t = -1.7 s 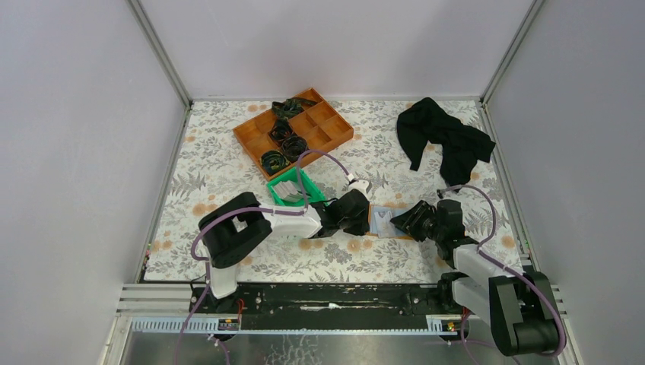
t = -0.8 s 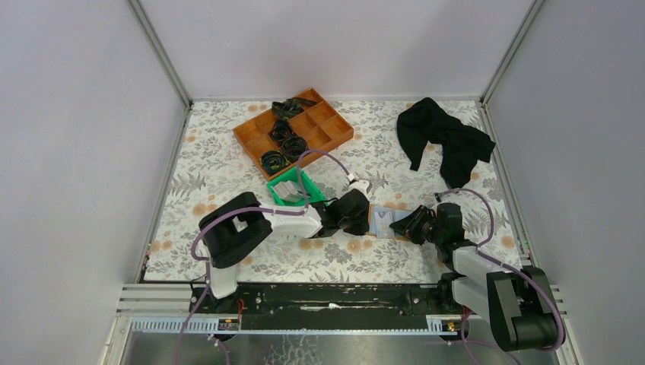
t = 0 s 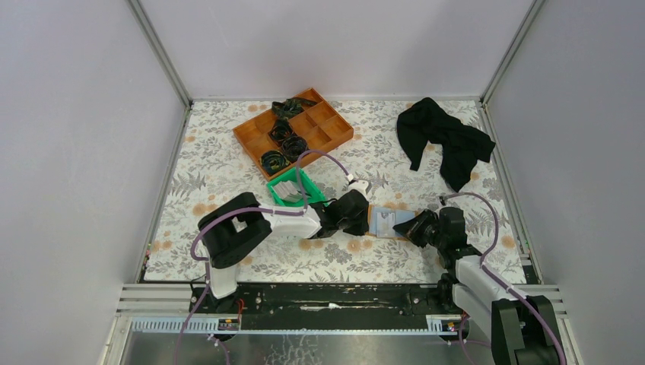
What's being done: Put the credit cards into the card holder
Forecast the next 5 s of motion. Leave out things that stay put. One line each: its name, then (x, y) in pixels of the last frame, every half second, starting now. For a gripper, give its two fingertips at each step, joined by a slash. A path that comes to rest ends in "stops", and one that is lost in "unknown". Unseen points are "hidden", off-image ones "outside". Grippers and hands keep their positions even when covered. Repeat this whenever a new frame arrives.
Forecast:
robot's right gripper: (394, 227)/(394, 227) (398, 225)/(398, 225) (399, 221)/(399, 221) (392, 221)/(392, 221) (392, 222)/(392, 222) (390, 223)/(390, 223) (387, 212)/(389, 213) (392, 212)/(392, 212) (390, 214)/(390, 214) (386, 211)/(386, 211) (383, 210)/(383, 210)

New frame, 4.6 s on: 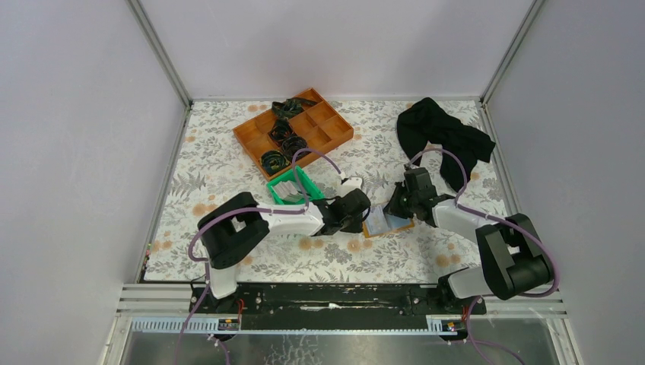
orange card holder: (387, 219) (386, 216) (384, 215) (383, 215) (382, 213) (381, 210) stops
robot's left gripper: (354, 224)/(359, 224) (354, 223)/(359, 224) (347, 222)/(353, 222) (347, 222)/(353, 222) (349, 219)/(355, 219) (351, 217)/(357, 217) (353, 216)/(359, 216) (351, 216)/(358, 216) (349, 222)/(359, 220) (357, 226)/(368, 220) (362, 222)/(373, 213)
robot's right gripper: (384, 210)/(384, 210) (383, 209)/(383, 209) (389, 200)/(401, 204) (399, 208)/(416, 217) (397, 206)/(414, 216) (395, 206)/(402, 211) (396, 212)/(396, 212) (397, 210)/(397, 210) (396, 206)/(396, 206) (395, 206)/(395, 206) (393, 212)/(393, 212)

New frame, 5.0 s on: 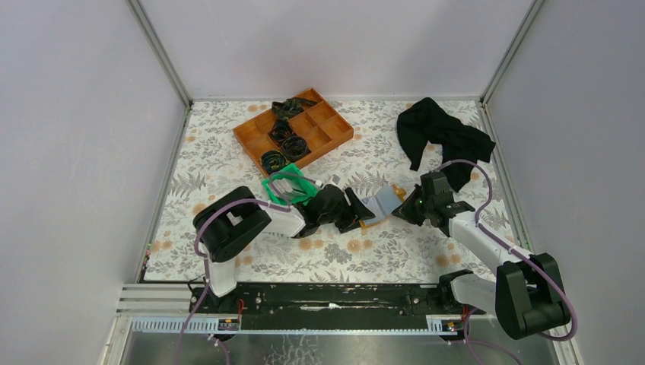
robot's right gripper: (393, 212)/(393, 212) (393, 218)/(393, 218) (394, 219)/(394, 219) (398, 212)/(408, 220) (403, 213)/(414, 222) (400, 203)/(411, 212) (397, 206)/(403, 210) (398, 206)/(398, 206) (400, 213)/(400, 213) stops

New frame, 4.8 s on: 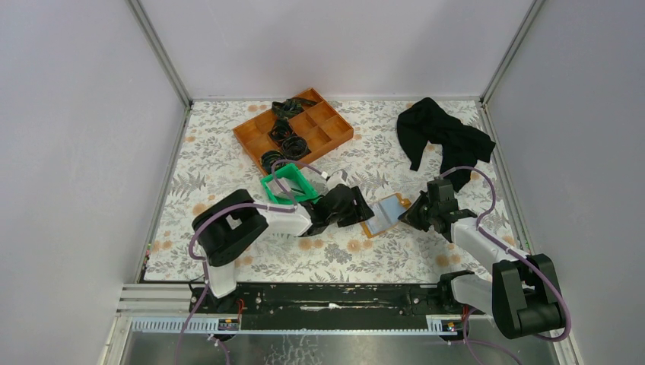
robot's left gripper: (359, 217)/(373, 212) (363, 221)/(378, 218) (374, 210)/(390, 208) (377, 211)/(392, 209) (380, 211)/(396, 209) (381, 210)/(397, 205) (381, 211)/(396, 206) (380, 213)/(395, 208) (372, 214)/(387, 208) (368, 209)/(383, 204) (370, 204)/(385, 199)
robot's right gripper: (400, 218)/(400, 218) (400, 218)/(400, 218) (396, 222)/(396, 222) (393, 223)/(393, 223) (390, 226)/(390, 226) (383, 227)/(388, 231) (390, 231)/(400, 236) (397, 226)/(407, 231) (398, 219)/(409, 223) (393, 218)/(407, 221) (389, 214)/(404, 216)

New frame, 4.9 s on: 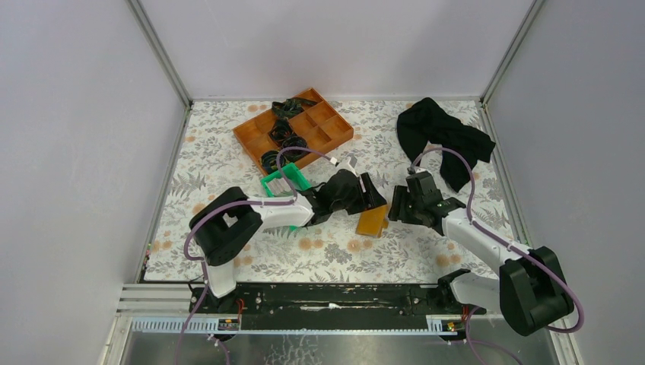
orange card holder: (373, 221) (371, 220) (370, 220) (369, 220) (369, 219) (369, 219) (368, 220) (366, 219) (363, 219) (360, 219) (357, 219)
robot's left gripper: (370, 204)/(385, 199) (367, 209)/(382, 205) (360, 215)/(374, 211) (357, 218)/(371, 214) (350, 226)/(363, 222) (356, 222)/(368, 219) (356, 222)/(369, 219) (353, 222)/(365, 220) (348, 222)/(361, 219) (342, 220)/(355, 217) (340, 219)/(354, 216)
robot's right gripper: (389, 215)/(405, 217) (386, 213)/(402, 214) (384, 216)/(400, 217) (381, 221)/(396, 221) (382, 220)/(398, 219) (384, 218)/(400, 217) (383, 221)/(399, 220) (380, 219)/(396, 216) (376, 225)/(392, 220) (370, 226)/(386, 220) (369, 225)/(385, 218)

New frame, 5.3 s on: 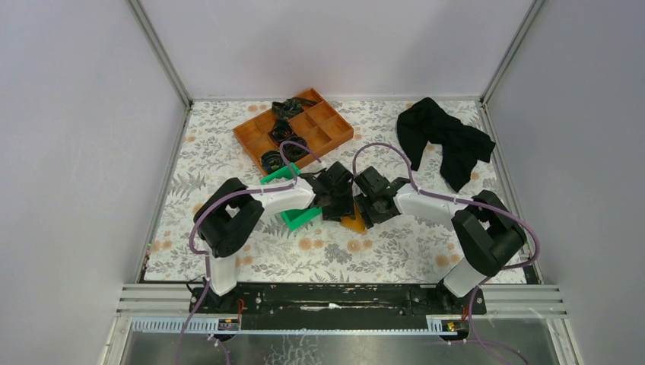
orange card holder: (356, 218) (351, 215) (348, 213) (346, 210) (344, 207) (343, 206) (341, 205) (341, 205) (340, 205) (335, 204) (340, 212)
green card bin: (291, 197) (290, 197) (288, 197) (288, 197) (287, 197) (287, 197) (286, 197) (284, 199) (281, 200) (275, 201) (268, 201)
robot's left gripper: (339, 218)/(352, 216) (333, 219)/(347, 217) (331, 219)/(345, 217) (332, 219)/(346, 217) (331, 219)/(346, 218) (331, 220)/(346, 218) (331, 220)/(346, 218) (332, 217)/(349, 215) (318, 225)/(337, 222) (311, 214)/(329, 209) (310, 208)/(328, 202)
robot's right gripper: (370, 224)/(385, 216) (366, 221)/(380, 213) (363, 219)/(377, 210) (357, 213)/(372, 206) (353, 202)/(368, 197) (351, 198)/(367, 194) (354, 192)/(370, 190) (349, 185)/(365, 183) (343, 200)/(358, 199) (343, 205)/(346, 205) (354, 216)/(354, 216)

